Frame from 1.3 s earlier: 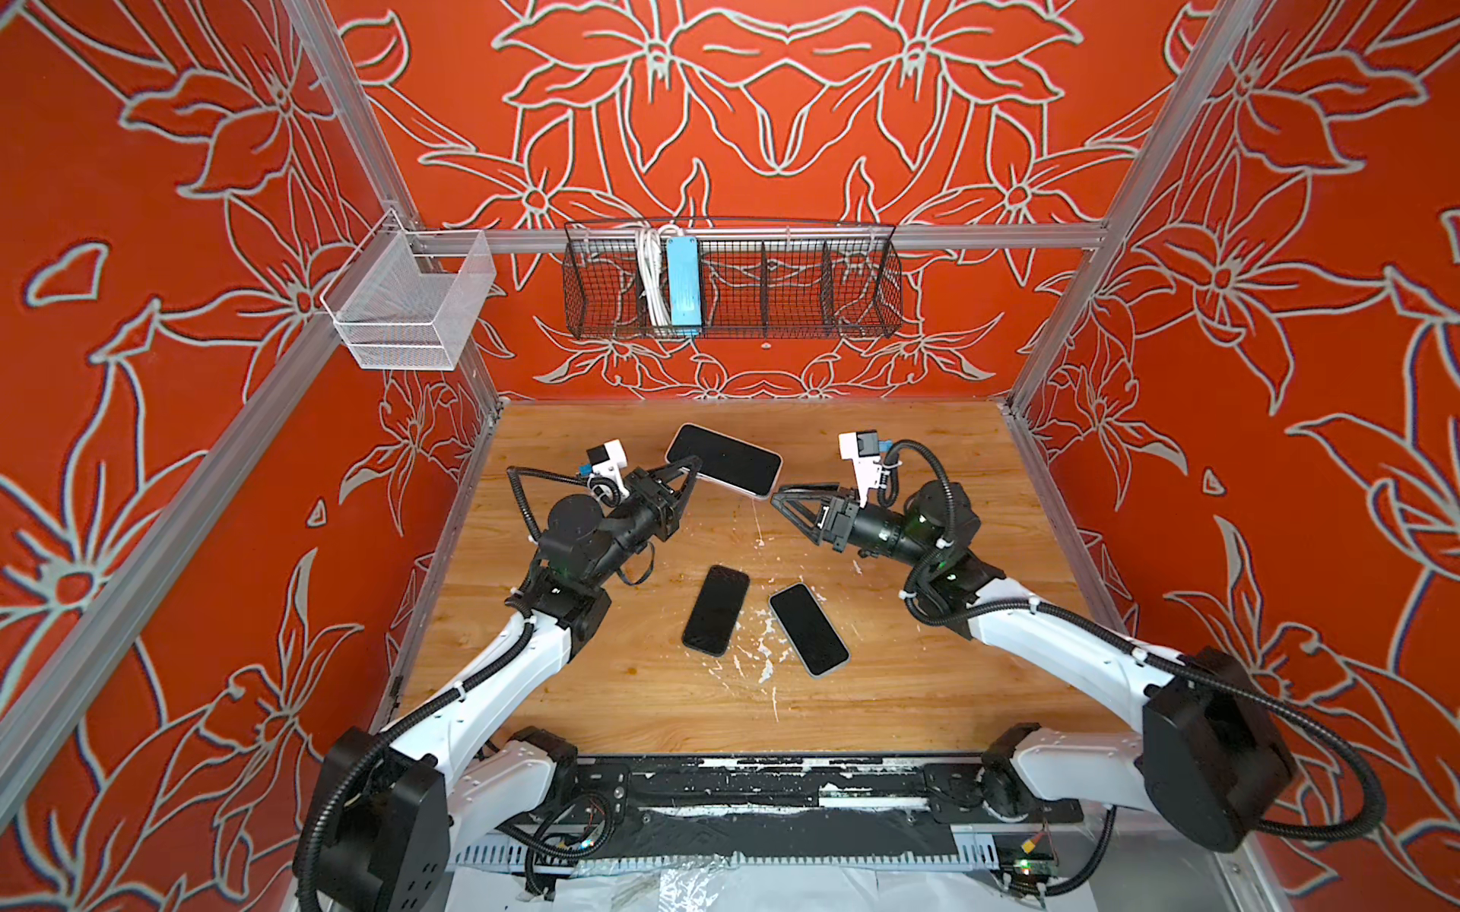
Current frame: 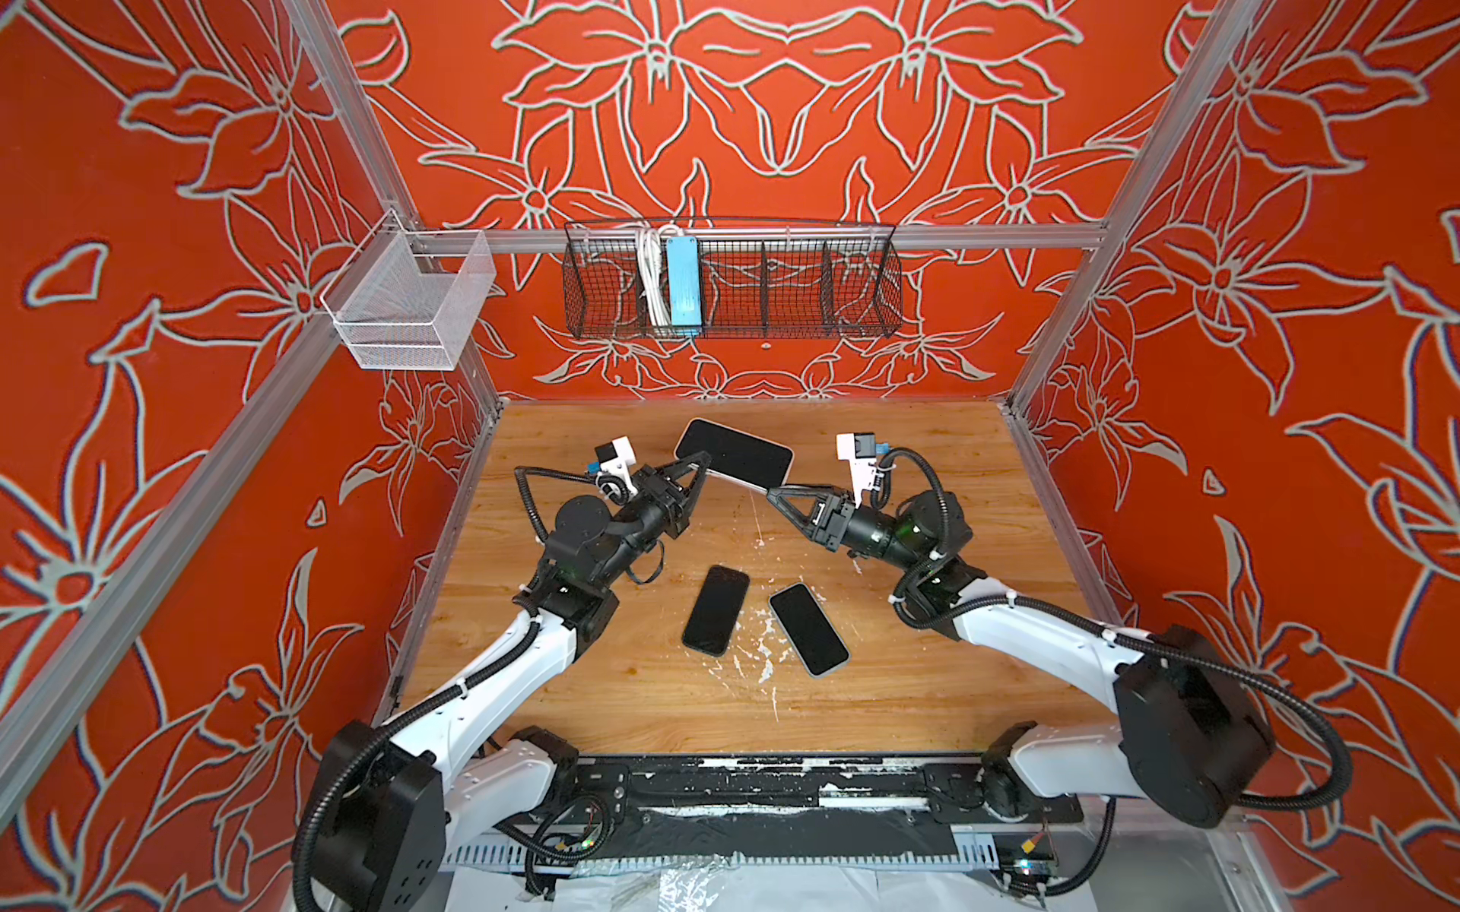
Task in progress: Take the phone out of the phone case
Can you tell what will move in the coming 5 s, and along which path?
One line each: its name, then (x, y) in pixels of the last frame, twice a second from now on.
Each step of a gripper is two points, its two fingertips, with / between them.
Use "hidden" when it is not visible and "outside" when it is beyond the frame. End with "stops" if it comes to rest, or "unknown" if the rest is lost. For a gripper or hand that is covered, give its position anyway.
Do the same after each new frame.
black smartphone: (732, 456) (738, 455) (744, 454) (751, 454) (751, 454) (751, 454) (748, 451) (747, 448) (746, 441) (749, 420) (750, 433)
pink phone case: (732, 456) (738, 455) (744, 454) (751, 454) (751, 454) (751, 454) (748, 451) (747, 448) (746, 441) (749, 420) (750, 433)
left gripper: (707, 456)/(703, 472) (712, 456)/(707, 472) (716, 456)/(712, 472) (721, 456)/(716, 472) (721, 456)/(716, 472) (721, 456)/(716, 472) (721, 454)/(716, 470) (720, 451)/(715, 467) (719, 443)/(714, 459) (722, 413)/(716, 427) (729, 416)/(722, 428)
right gripper: (776, 488)/(766, 497) (776, 491)/(767, 501) (777, 494)/(768, 505) (778, 497)/(769, 508) (794, 495)/(787, 508) (798, 490)/(789, 502) (796, 483)/(787, 495) (794, 482)/(784, 492) (796, 480)/(786, 490) (816, 472)/(802, 492) (824, 479)/(810, 505)

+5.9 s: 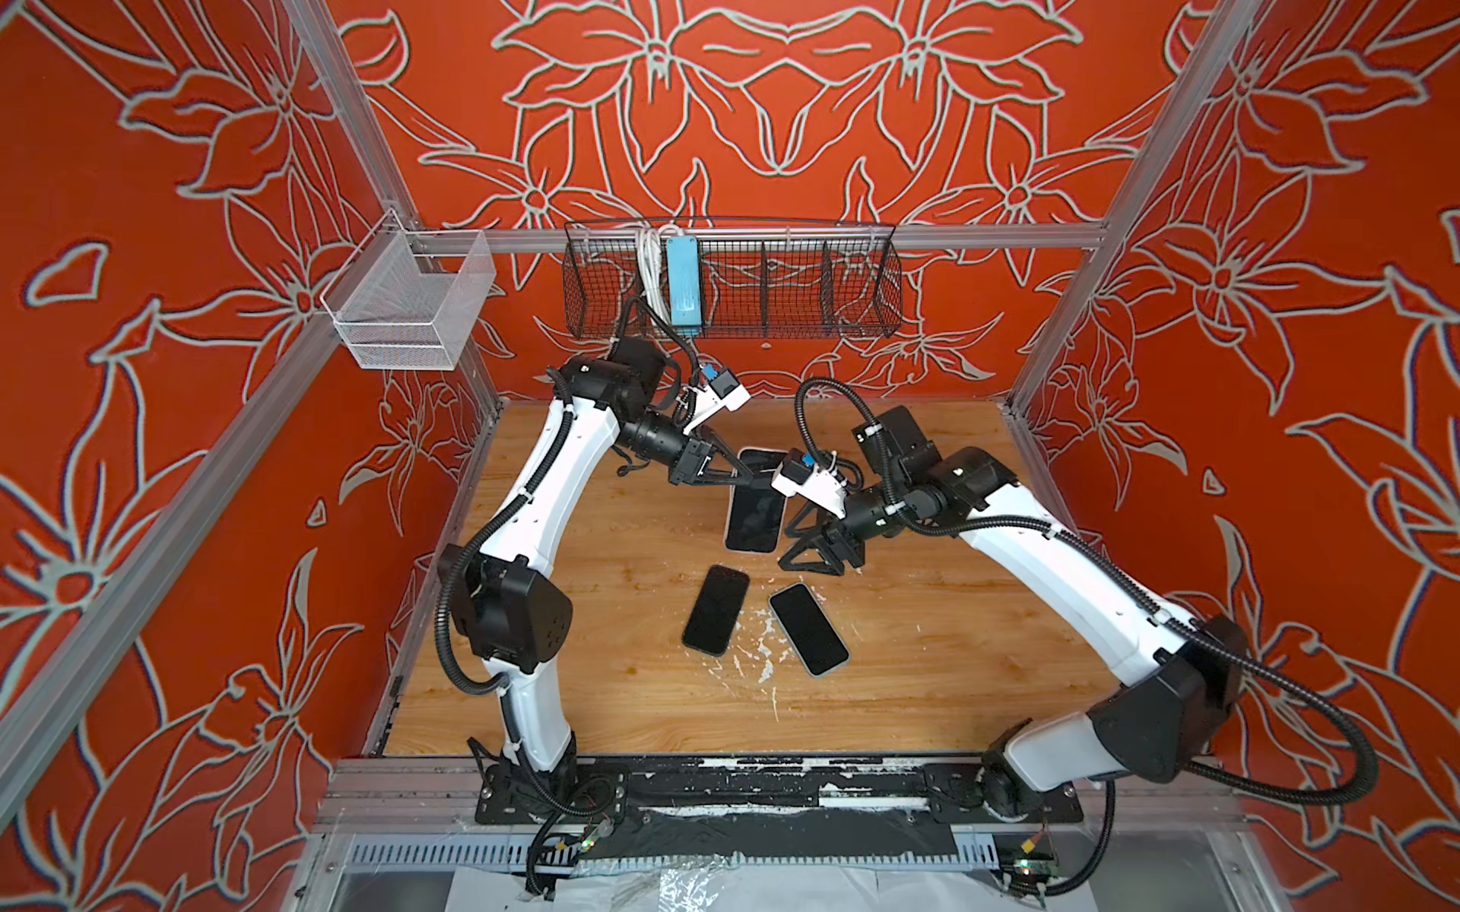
black smartphone: (755, 499) (766, 506) (769, 508) (771, 508) (771, 506) (771, 504) (769, 506) (769, 513) (761, 487) (749, 457) (730, 453)
pink phone case: (755, 499) (766, 506) (769, 508) (771, 508) (771, 506) (771, 504) (769, 506) (769, 513) (761, 487) (749, 457) (730, 453)
left gripper: (755, 472)/(746, 481) (766, 479)/(757, 488) (769, 481)/(760, 490) (769, 480)/(760, 490) (769, 476)/(762, 485) (769, 474)/(762, 483) (769, 472)/(762, 481) (771, 470)/(762, 483) (765, 447)/(756, 458) (748, 423)/(740, 435) (707, 427)/(702, 443)
right gripper: (787, 531)/(778, 565) (789, 540)/(778, 565) (787, 545)/(773, 570) (785, 563)/(776, 581) (790, 558)/(780, 576) (791, 557)/(779, 573) (785, 561)/(774, 577) (776, 567)/(765, 581) (792, 535)/(782, 555) (808, 501)/(799, 527) (804, 491)/(789, 512)

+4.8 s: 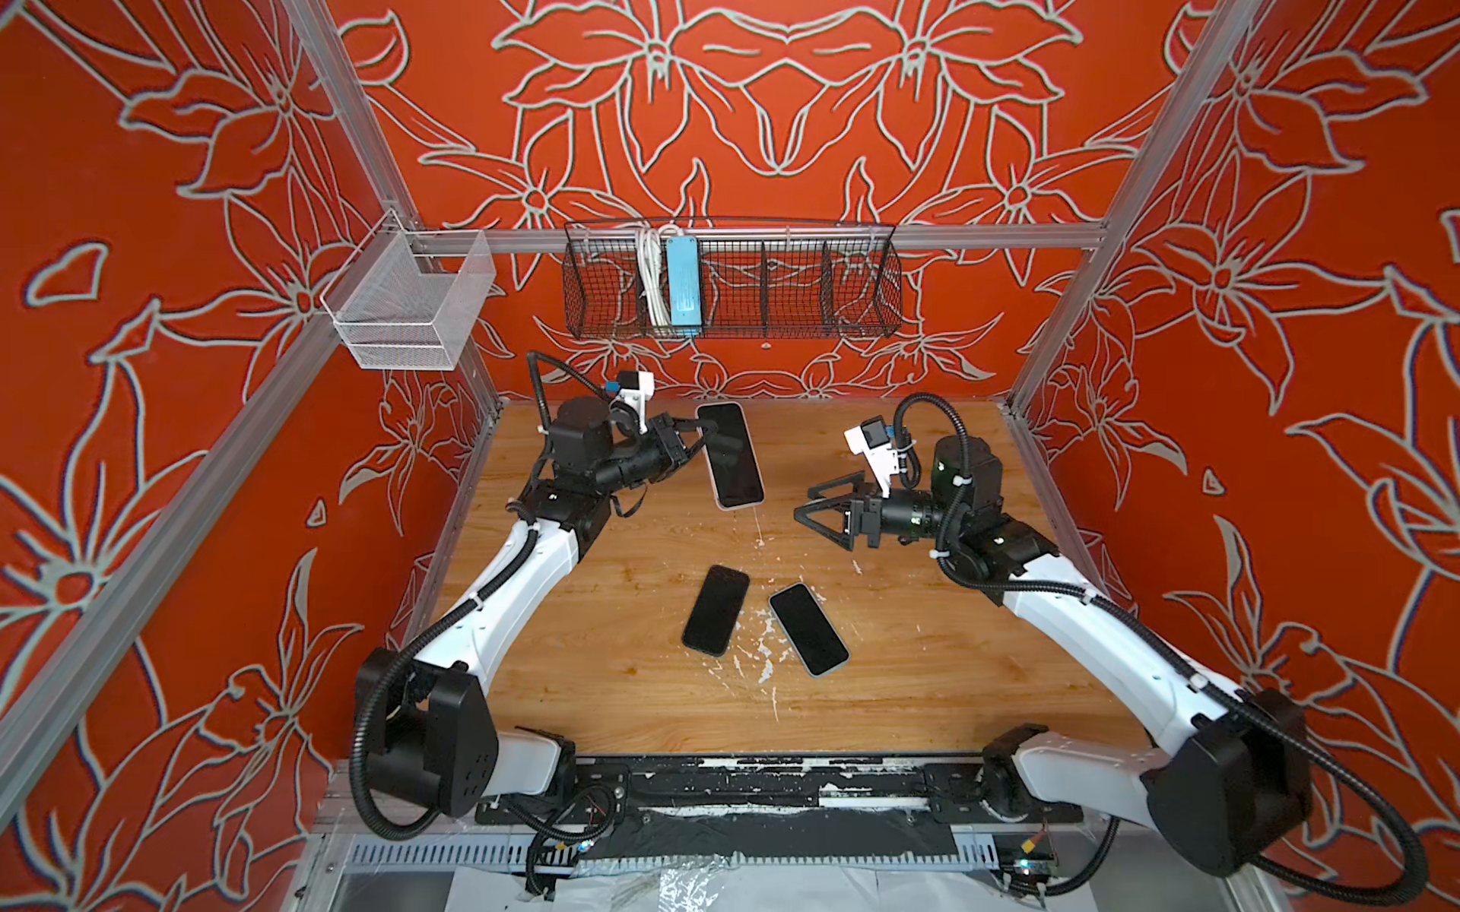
right gripper: (810, 490)/(794, 513) (792, 492)/(779, 510) (774, 494)/(763, 508) (764, 495)/(755, 506) (764, 495)/(755, 506) (764, 495)/(755, 506) (765, 494)/(755, 506) (766, 490)/(755, 504) (765, 489)/(756, 503) (768, 485)/(759, 498) (772, 481)/(763, 492)

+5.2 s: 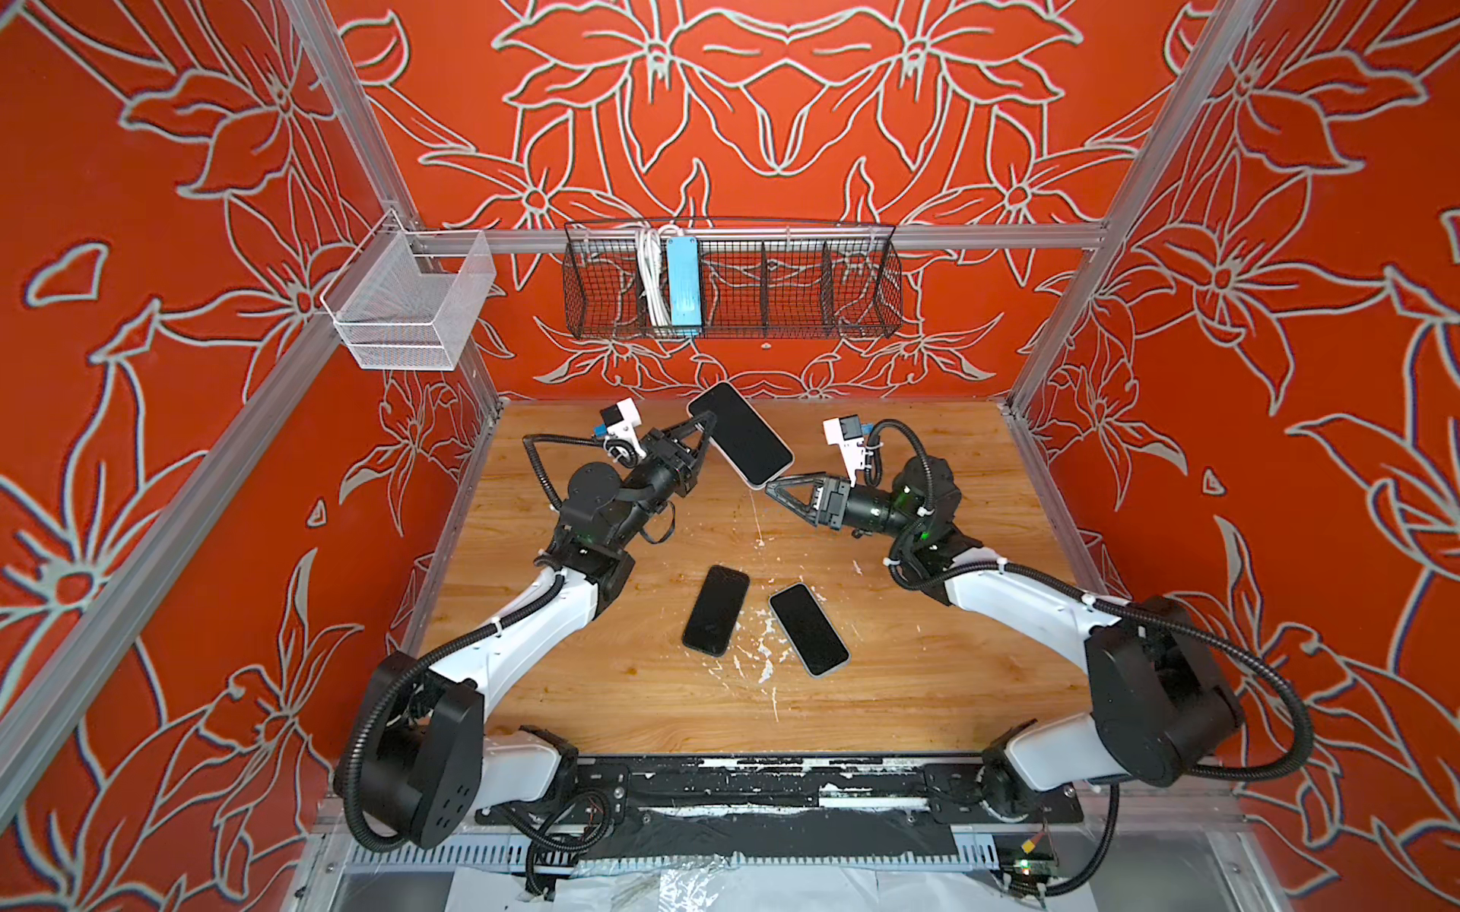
black smartphone: (741, 435) (759, 443) (761, 445) (762, 447) (767, 451) (776, 450) (784, 451) stops
pink phone case: (741, 435) (757, 445) (760, 447) (762, 449) (767, 453) (776, 451) (784, 452) stops
left gripper: (712, 417)/(707, 438) (727, 423)/(722, 445) (730, 424)/(725, 447) (732, 425)/(728, 448) (739, 428)/(733, 451) (750, 426)/(743, 449) (755, 421)/(749, 444) (755, 415)/(751, 440) (752, 419)/(749, 440) (753, 432)/(748, 463) (766, 454)/(757, 506)
right gripper: (773, 479)/(764, 490) (790, 483)/(779, 498) (803, 474)/(791, 494) (810, 462)/(801, 490) (811, 462)/(807, 493) (819, 471)/(812, 495) stops

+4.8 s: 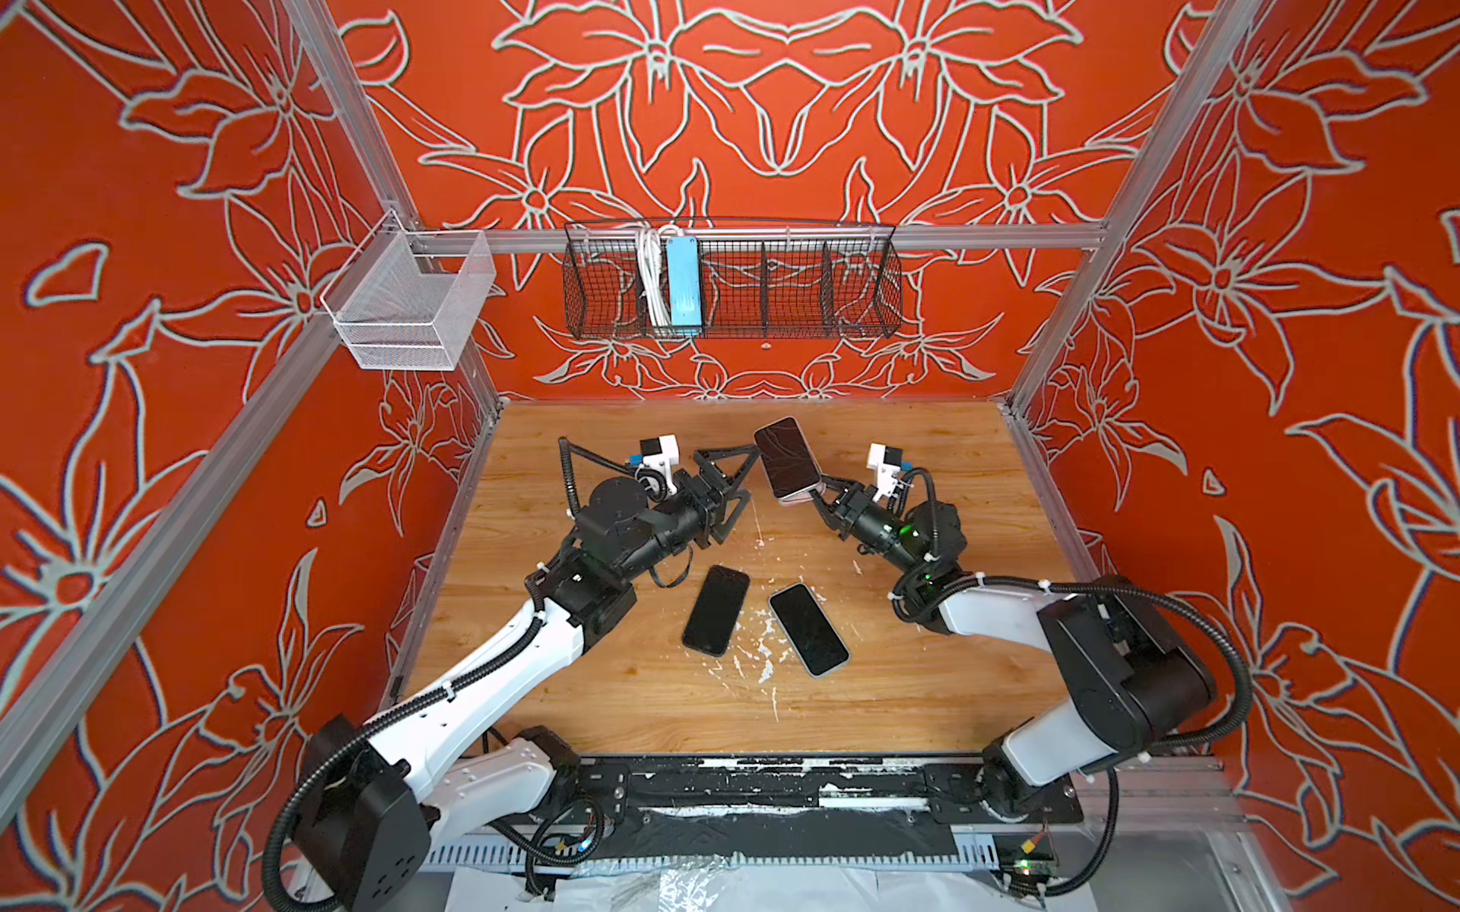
left gripper: (757, 447)/(748, 497) (778, 465)/(771, 520) (786, 458)/(788, 510) (793, 451)/(802, 502) (801, 442)/(805, 495) (800, 443)/(805, 496) (797, 448)/(803, 501) (793, 460)/(803, 500) (794, 459)/(799, 500) (796, 456)/(791, 501) (791, 461)/(786, 498)

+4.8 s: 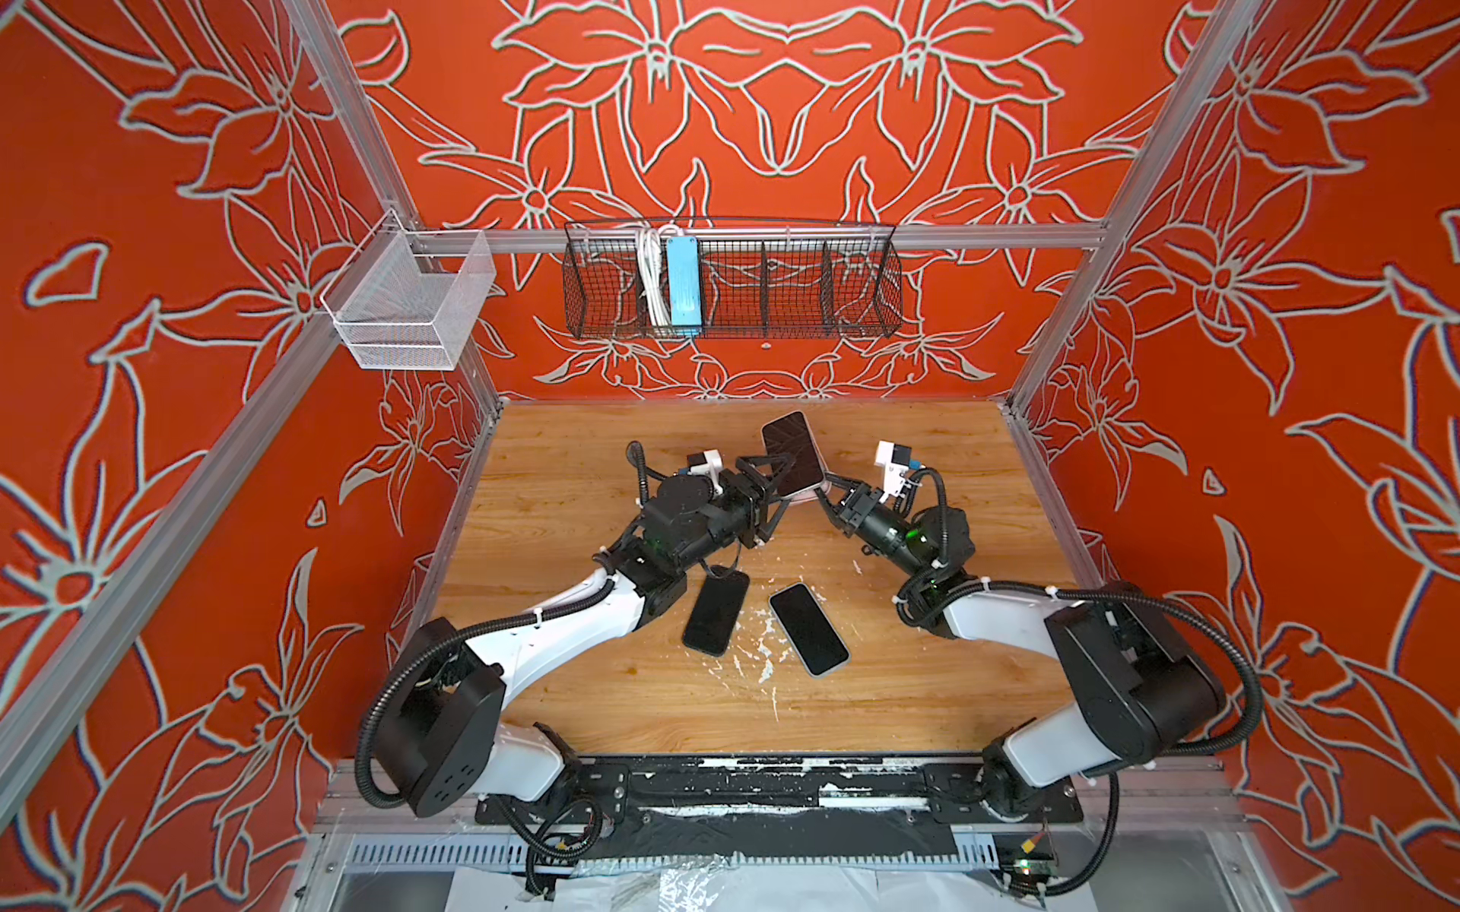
black smartphone: (794, 454) (794, 453) (794, 452) (798, 454) (793, 458) (788, 462) (801, 455) (818, 446) (835, 446) (853, 461) (871, 475)
pink phone case: (794, 458) (793, 459) (792, 460) (794, 467) (850, 474) (910, 482) (924, 486) stops
left gripper: (792, 458)/(787, 499) (791, 464)/(785, 496) (789, 471)/(783, 493) (791, 474)/(785, 495) (790, 477)/(782, 498) (788, 480)/(779, 501) (798, 473)/(789, 491) (811, 462)/(804, 478) (826, 460)/(820, 474) (845, 471)/(838, 484) (864, 481)/(857, 495)
right gripper: (828, 477)/(817, 492) (827, 480)/(815, 494) (826, 483)/(813, 495) (822, 490)/(808, 499) (872, 492)/(861, 501) (927, 494)/(919, 503) (942, 494)/(935, 503) (948, 493)/(939, 502) (949, 497)/(940, 507) (943, 510)/(935, 520) (938, 522)/(930, 533)

